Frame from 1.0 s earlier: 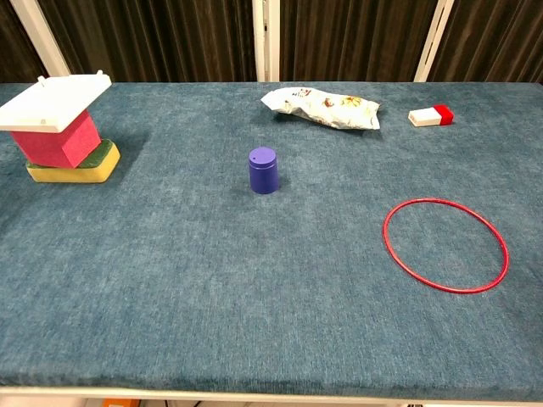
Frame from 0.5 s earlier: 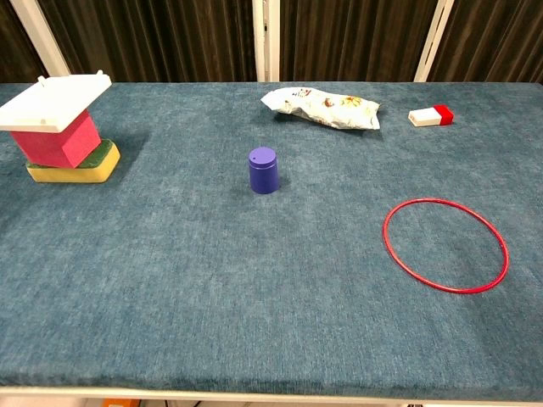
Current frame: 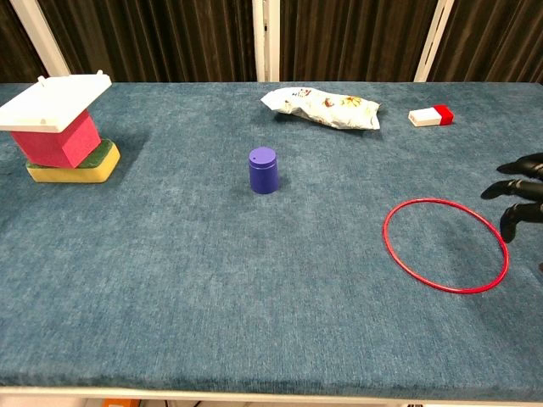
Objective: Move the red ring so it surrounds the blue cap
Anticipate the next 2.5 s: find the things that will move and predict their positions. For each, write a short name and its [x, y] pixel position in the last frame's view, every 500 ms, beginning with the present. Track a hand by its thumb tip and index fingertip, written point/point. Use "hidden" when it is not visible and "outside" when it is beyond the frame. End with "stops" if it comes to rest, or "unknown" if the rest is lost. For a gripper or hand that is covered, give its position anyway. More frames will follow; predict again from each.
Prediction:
red ring: [445, 246] [445, 246] [462, 222] [464, 176] [347, 122] [281, 148]
five-fingered robot hand: [540, 267]/[507, 240] [515, 279]/[492, 261] [510, 270]/[501, 266] [503, 233]/[495, 228] [399, 169]/[388, 165] [330, 184]/[313, 176]

